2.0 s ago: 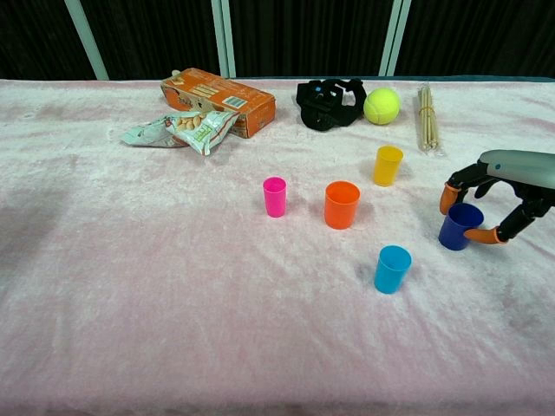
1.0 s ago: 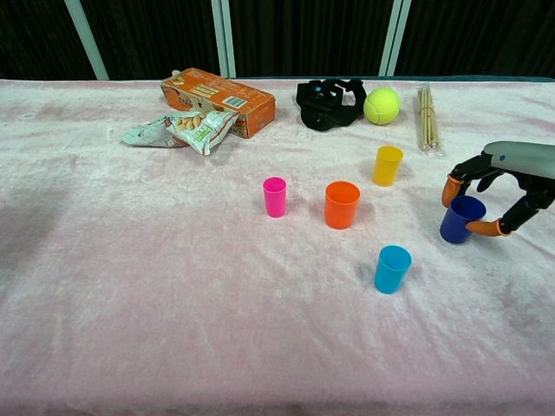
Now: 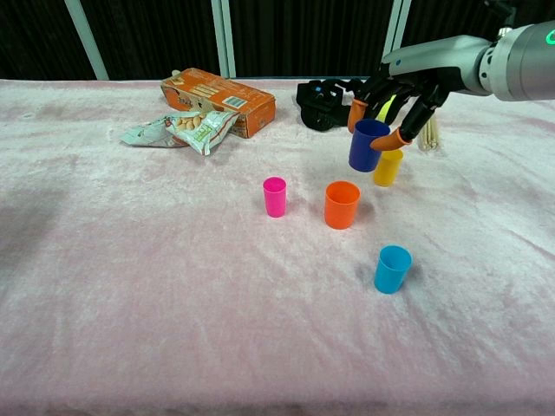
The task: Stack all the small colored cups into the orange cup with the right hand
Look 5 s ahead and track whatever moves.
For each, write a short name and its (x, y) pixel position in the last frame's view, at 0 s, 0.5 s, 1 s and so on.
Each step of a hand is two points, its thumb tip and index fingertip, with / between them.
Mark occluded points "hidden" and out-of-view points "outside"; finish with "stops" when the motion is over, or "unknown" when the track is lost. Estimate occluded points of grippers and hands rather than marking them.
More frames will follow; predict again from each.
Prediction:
dark blue cup: (369, 145) (344, 163) (348, 174) (348, 183) (344, 196) (342, 203) stops
yellow cup: (388, 166) (388, 166) (388, 166) (388, 166) (388, 166) (388, 166) (388, 166) (388, 165) (382, 155) (371, 143) (362, 157)
five-fingered robot hand: (372, 145)/(353, 131) (348, 164)/(329, 149) (350, 176)/(331, 160) (352, 186)/(332, 171) (364, 176)/(336, 136) (395, 163)/(367, 118) (401, 165)/(382, 138) (391, 168)/(379, 151) (384, 159)/(372, 145) (376, 146)/(357, 132) (366, 162)/(346, 146)

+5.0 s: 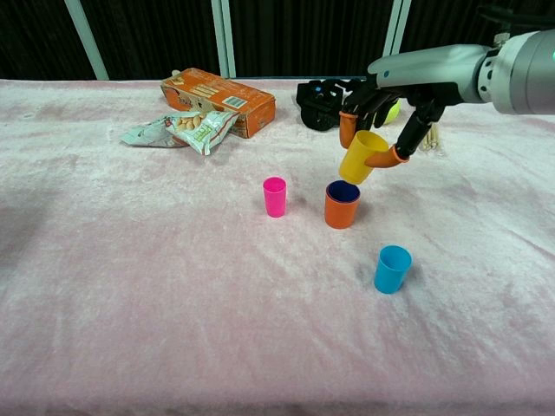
yellow cup: (362, 157) (350, 167) (352, 178) (343, 201) stops
light blue cup: (392, 269) (392, 269) (392, 269) (392, 269) (392, 269) (392, 269) (392, 269) (391, 267) (393, 247) (387, 193) (365, 170)
five-fingered robot hand: (366, 162)/(346, 146) (353, 172)/(335, 157) (356, 181)/(336, 168) (362, 187)/(325, 153) (408, 211)/(363, 166) (408, 252)/(369, 211) (397, 277)/(367, 243) (392, 280)/(372, 256) (391, 257)/(374, 237) (386, 199)/(369, 184) (362, 174)/(349, 161)

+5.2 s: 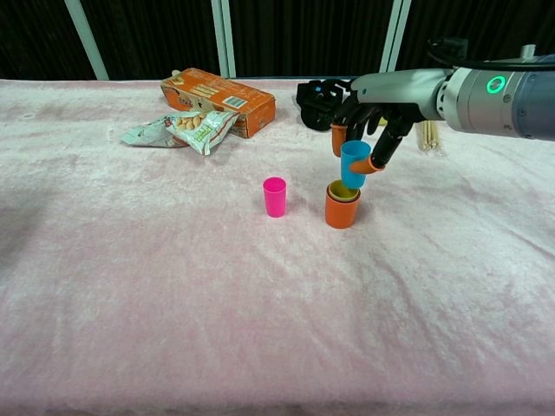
light blue cup: (355, 164) (351, 172) (344, 181) (343, 200) stops
pink cup: (275, 197) (275, 197) (275, 197) (275, 197) (275, 197) (275, 197) (276, 198) (273, 192) (305, 164) (344, 159) (349, 177)
five-fingered robot hand: (351, 167)/(339, 155) (346, 175)/(334, 162) (344, 184)/(325, 161) (338, 189)/(307, 142) (303, 184)/(284, 152) (281, 198)/(268, 173) (273, 203)/(266, 186) (271, 195)/(265, 179) (307, 164)/(298, 150) (349, 158)/(337, 143) (357, 179)/(341, 159)

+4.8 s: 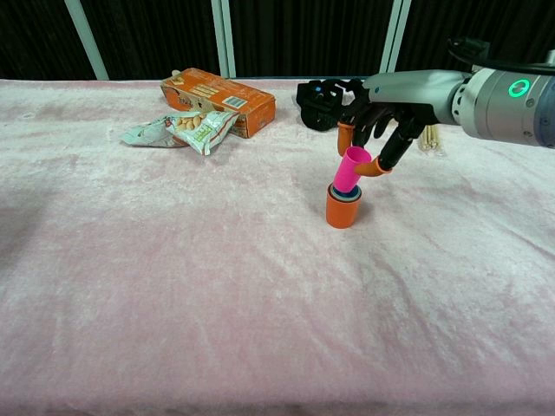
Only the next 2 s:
pink cup: (351, 169) (346, 190) (345, 198) stops
five-fingered robot hand: (356, 170)/(343, 154) (359, 192)/(337, 166) (369, 179)/(336, 125) (536, 139)/(503, 44) outside

